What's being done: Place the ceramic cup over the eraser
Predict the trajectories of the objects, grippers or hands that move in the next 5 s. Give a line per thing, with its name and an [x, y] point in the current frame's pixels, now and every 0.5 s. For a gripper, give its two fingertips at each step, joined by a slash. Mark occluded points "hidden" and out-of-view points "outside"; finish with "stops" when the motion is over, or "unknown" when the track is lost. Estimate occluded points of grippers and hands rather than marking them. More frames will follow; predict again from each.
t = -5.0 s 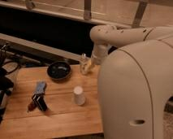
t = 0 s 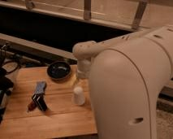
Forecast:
white ceramic cup: [79, 96] [79, 96] [78, 96] [77, 96] [77, 96] [76, 96] [76, 96] [75, 96] [75, 97] stops
robot's right gripper: [73, 88]/[92, 85] [72, 89]/[91, 85] [71, 90]/[89, 86] [68, 91]/[87, 86] [69, 92]/[87, 88] [68, 93]/[86, 89] [66, 94]/[84, 90] [65, 95]/[83, 90] [63, 95]/[81, 90] [61, 95]/[79, 91] [66, 95]/[84, 91]

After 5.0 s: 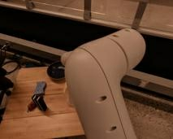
white ceramic cup: [74, 97] [71, 96] [69, 95] [67, 94] [64, 93] [62, 92] [60, 91] [57, 90] [55, 89] [53, 88] [50, 87]
robot's right gripper: [66, 95]/[84, 91] [67, 97]/[84, 93] [72, 97]/[79, 95] [73, 95]/[75, 94] [73, 94]/[75, 93] [70, 92]/[72, 91] [62, 87]/[65, 86] [59, 88]/[61, 88] [56, 88]/[58, 87] [53, 87]/[56, 86] [51, 87]/[54, 86]

